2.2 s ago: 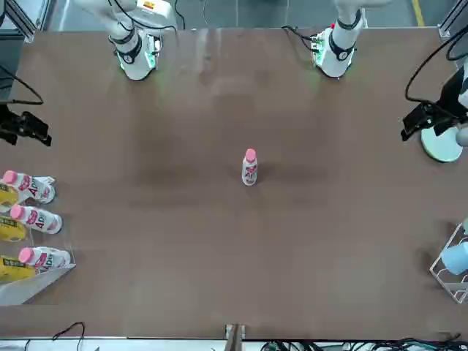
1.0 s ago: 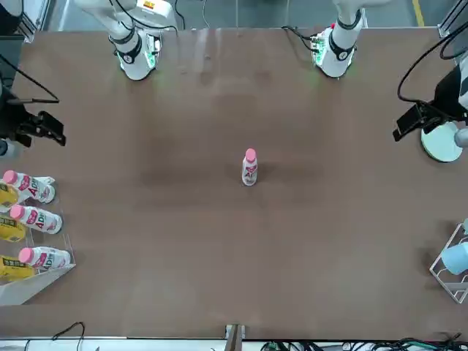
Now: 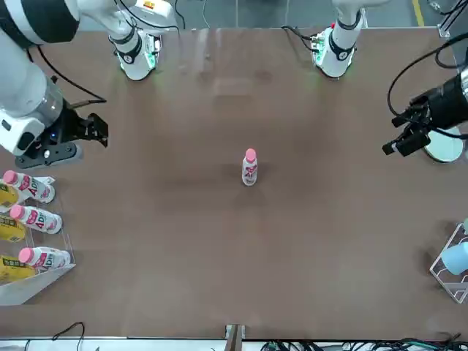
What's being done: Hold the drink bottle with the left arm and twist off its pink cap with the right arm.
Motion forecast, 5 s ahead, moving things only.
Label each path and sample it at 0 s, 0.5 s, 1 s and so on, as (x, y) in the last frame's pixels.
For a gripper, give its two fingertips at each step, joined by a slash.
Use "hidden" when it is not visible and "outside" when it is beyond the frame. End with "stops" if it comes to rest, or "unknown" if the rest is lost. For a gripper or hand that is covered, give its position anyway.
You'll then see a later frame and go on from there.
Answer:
left gripper: (106, 146)/(107, 137) (120, 146)/(122, 136) (131, 146)/(135, 136) (153, 148)/(160, 138) (178, 151)/(189, 140) (191, 143)/(201, 140) (209, 133)/(217, 135) (218, 142)/(232, 141) (224, 144)/(243, 142) (229, 150)/(250, 148) (232, 154)/(255, 152)
right gripper: (384, 151)/(393, 122) (373, 172)/(380, 146) (358, 186)/(362, 158) (330, 193)/(335, 167) (298, 200)/(305, 177) (292, 207)/(299, 184) (289, 213)/(294, 192) (286, 219)/(288, 197) (277, 219)/(277, 196) (271, 212)/(272, 190) (267, 205)/(268, 183)

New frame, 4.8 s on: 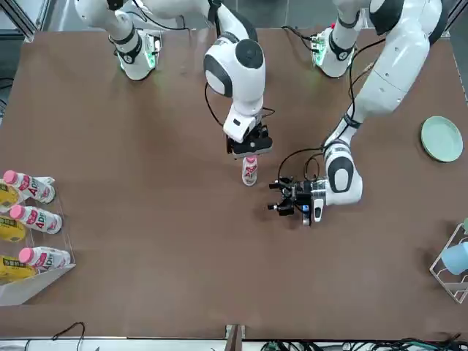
right gripper: (268, 207)/(269, 186) (266, 202)/(267, 180) (264, 196)/(266, 174) (262, 192)/(263, 169) (258, 189)/(260, 167) (257, 186)/(260, 165) (255, 185)/(257, 164) (252, 184)/(255, 164) (250, 185)/(253, 164) (249, 185)/(252, 165) (247, 186)/(250, 167)

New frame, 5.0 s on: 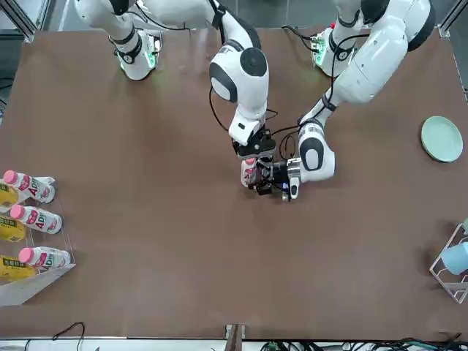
left gripper: (238, 157)/(260, 154) (239, 158)/(258, 156) (242, 160)/(256, 158) (244, 160)/(255, 159) (244, 161)/(255, 159) (244, 162)/(255, 157) (245, 163)/(254, 156) (245, 163)/(253, 155) (246, 164)/(252, 155) stops

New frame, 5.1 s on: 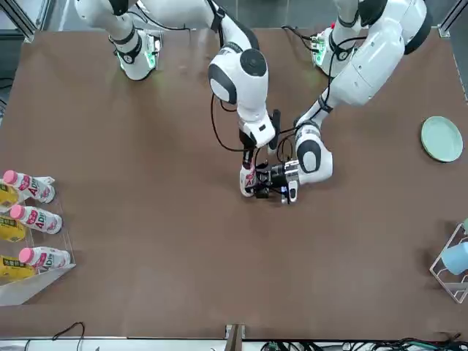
left gripper: (247, 168)/(249, 157) (249, 170)/(247, 159) (251, 171)/(247, 160) (252, 171)/(246, 160) (252, 172)/(246, 161) (252, 173)/(245, 162) (252, 175)/(242, 164) (249, 182)/(239, 170) (242, 194)/(237, 181) (229, 200)/(227, 186) (215, 190)/(218, 182)

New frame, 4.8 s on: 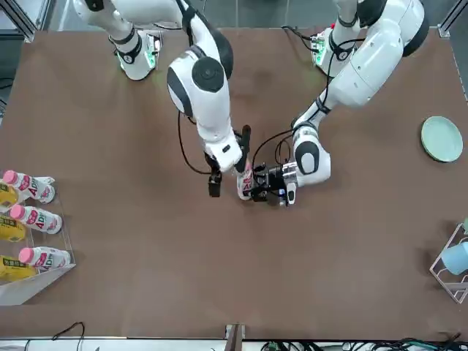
white drink bottle with pink cap: (245, 181) (246, 184) (245, 186) (245, 187) (244, 190) stops
left gripper: (214, 197)/(215, 184) (216, 180)/(222, 178) (220, 179)/(230, 176) (224, 178)/(238, 173) (227, 179)/(244, 173) (228, 181)/(247, 174) (231, 183)/(251, 175) (235, 182)/(252, 175) (238, 181)/(253, 175) stops
right gripper: (243, 193)/(244, 179) (244, 195)/(245, 181) (244, 197)/(245, 183) (244, 199)/(244, 185) stops

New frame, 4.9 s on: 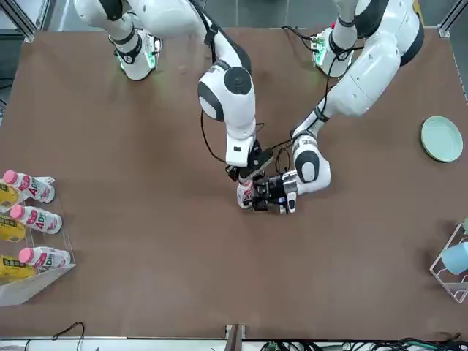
left gripper: (241, 182)/(252, 176) (241, 183)/(251, 175) (241, 184)/(251, 174) (241, 185)/(250, 174) (242, 186)/(249, 175) (244, 187)/(247, 176) (246, 188)/(246, 176) (247, 190)/(245, 178) (244, 197)/(243, 182) (233, 194)/(235, 183) (222, 185)/(229, 182)

